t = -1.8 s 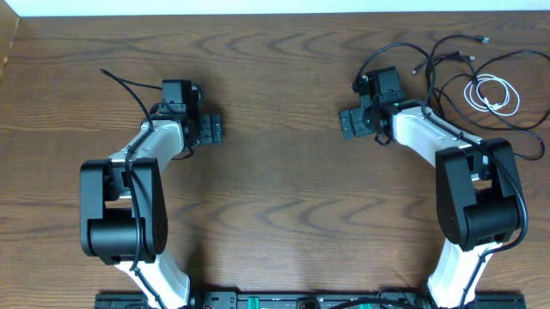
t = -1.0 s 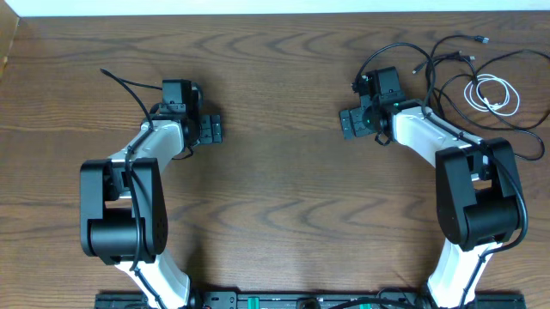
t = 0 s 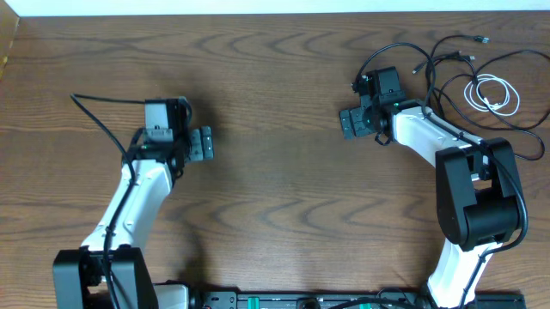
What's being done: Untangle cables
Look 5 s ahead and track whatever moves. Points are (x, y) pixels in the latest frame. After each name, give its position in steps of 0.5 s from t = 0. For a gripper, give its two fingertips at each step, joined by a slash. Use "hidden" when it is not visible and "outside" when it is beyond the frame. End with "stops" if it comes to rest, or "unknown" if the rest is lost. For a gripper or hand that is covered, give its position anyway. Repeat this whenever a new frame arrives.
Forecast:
robot's left gripper: (167, 143)/(206, 140) (172, 165)/(209, 161) (172, 189)/(208, 182) (170, 202)/(207, 194) (167, 207)/(205, 198) (153, 187)/(193, 177) (144, 179)/(188, 171) (165, 174)/(209, 173) stops

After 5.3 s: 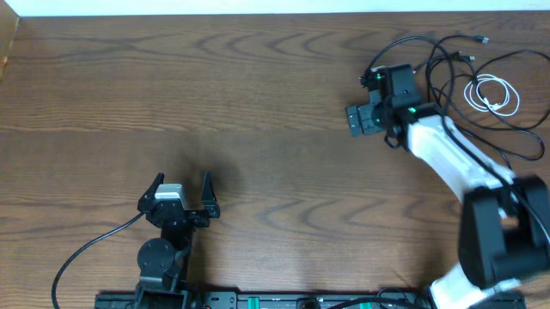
robot's right gripper: (350, 115)/(388, 105) (371, 165)/(410, 157) (379, 190)/(419, 184) (382, 185)/(424, 179) (387, 187)/(430, 181) (399, 178)/(445, 174) (404, 174)/(453, 170) stops

